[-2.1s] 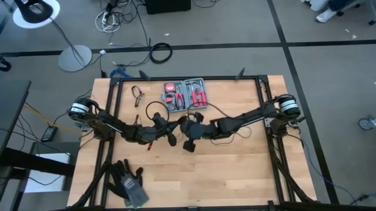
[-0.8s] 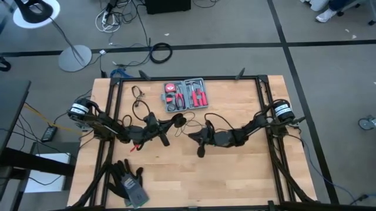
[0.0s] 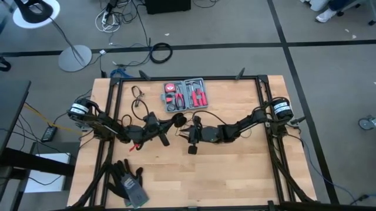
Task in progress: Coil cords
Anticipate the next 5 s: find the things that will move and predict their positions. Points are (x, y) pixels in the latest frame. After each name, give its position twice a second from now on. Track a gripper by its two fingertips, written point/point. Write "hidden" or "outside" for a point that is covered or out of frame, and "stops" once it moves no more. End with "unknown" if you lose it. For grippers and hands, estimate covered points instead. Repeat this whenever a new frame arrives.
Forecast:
robot's right gripper: (179, 135)/(180, 131) (179, 133)/(179, 133) (175, 130)/(175, 130) (174, 131)/(174, 131) (175, 130)/(175, 130) (186, 134)/(186, 134) (185, 137)/(185, 137) (184, 135)/(185, 134) (189, 142)/(190, 138) (180, 136)/(181, 132) (177, 129)/(178, 125)

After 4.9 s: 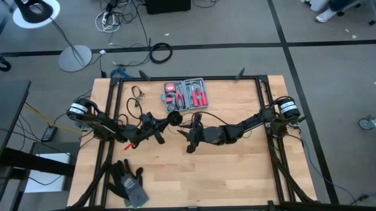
black spool: (175, 118) (175, 119) (175, 119) (176, 119) (177, 120) (177, 120) (178, 120) (182, 121) (183, 121) (183, 122) (180, 121)
robot's left gripper: (171, 119)/(171, 119) (171, 119)/(171, 119) (171, 119)/(171, 119) (173, 119)/(173, 119) (173, 119)/(173, 119) (173, 120)/(173, 120) (173, 120)/(173, 120) (179, 121)/(179, 121) (179, 121)/(179, 121) (179, 121)/(179, 121) (175, 121)/(175, 121)
robot's right gripper: (178, 129)/(179, 125) (177, 134)/(178, 130) (178, 129)/(179, 125) (177, 131)/(178, 127) (176, 136)/(177, 133) (177, 130)/(178, 127) (176, 130)/(177, 126) (177, 132)/(177, 129) (183, 128)/(183, 126) (187, 130)/(188, 128) (185, 131)/(186, 129)

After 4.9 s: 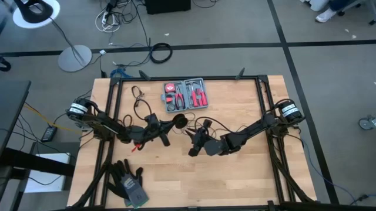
black spool: (180, 121) (177, 119) (176, 118) (176, 118) (176, 118) (176, 118) (170, 117) (168, 117) (172, 125) (176, 128) (177, 133)
robot's left gripper: (176, 121)/(176, 121) (171, 118)/(171, 118) (171, 118)/(171, 118) (171, 118)/(171, 118) (172, 118)/(172, 118) (172, 118)/(172, 118) (165, 117)/(165, 117) (164, 117)/(164, 117) (168, 124)/(168, 124) (172, 128)/(172, 128) (173, 131)/(173, 131)
robot's right gripper: (186, 130)/(187, 128) (187, 140)/(188, 137) (185, 134)/(185, 132) (178, 133)/(179, 129) (177, 132)/(178, 128) (178, 131)/(178, 130) (190, 137)/(190, 137) (197, 134)/(197, 134) (198, 130)/(198, 130) (201, 123)/(201, 123) (207, 119)/(207, 119)

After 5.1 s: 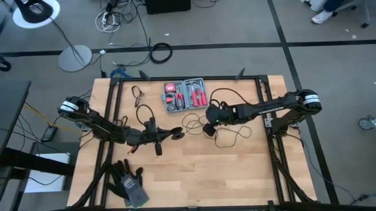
black spool: (177, 134) (180, 135) (182, 125) (183, 122) (184, 121) (179, 121) (177, 121) (177, 121) (176, 120) (177, 120) (178, 123)
robot's left gripper: (173, 132)/(173, 132) (176, 133)/(176, 133) (178, 125)/(178, 125) (179, 121)/(179, 121) (181, 118)/(181, 118) (177, 119)/(177, 119) (172, 121)/(172, 121) (172, 120)/(172, 120) (172, 119)/(172, 119) (173, 120)/(173, 120) (174, 123)/(174, 123)
robot's right gripper: (207, 118)/(207, 118) (204, 114)/(204, 114) (195, 115)/(195, 115) (188, 126)/(188, 126) (185, 135)/(185, 135) (188, 137)/(188, 137) (184, 136)/(184, 136) (185, 144)/(186, 141) (183, 134)/(184, 131) (185, 130)/(185, 128) (191, 129)/(191, 129)

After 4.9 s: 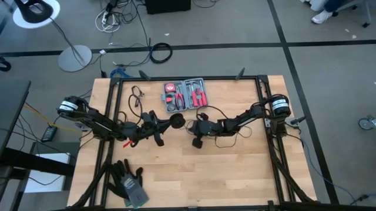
black spool: (177, 121) (179, 127) (182, 127) (183, 121) (183, 120) (185, 126) (183, 129) (180, 126) (181, 122) (182, 123) (180, 127)
robot's left gripper: (173, 121)/(173, 121) (175, 127)/(175, 127) (177, 126)/(177, 126) (179, 120)/(179, 120) (178, 119)/(178, 119) (182, 125)/(182, 125) (179, 130)/(179, 130) (175, 124)/(175, 124) (176, 122)/(176, 122) (179, 121)/(179, 121) (176, 127)/(176, 127)
robot's right gripper: (189, 130)/(189, 130) (199, 125)/(199, 125) (193, 120)/(193, 120) (185, 124)/(185, 124) (186, 128)/(186, 128) (199, 126)/(199, 126) (205, 115)/(205, 115) (195, 119)/(195, 119) (178, 128)/(178, 128) (184, 133)/(184, 133) (191, 130)/(192, 129)

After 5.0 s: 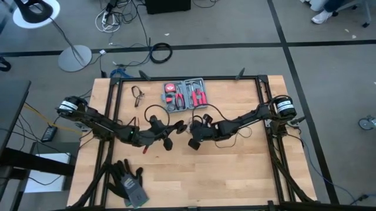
robot's right gripper: (191, 130)/(192, 129) (197, 138)/(198, 137) (191, 134)/(192, 131) (190, 136)/(190, 132) (191, 133)/(191, 129) (194, 128)/(194, 128) (200, 121)/(200, 121) (189, 116)/(189, 116) (172, 130)/(172, 130) (175, 133)/(175, 133) (183, 132)/(183, 132)

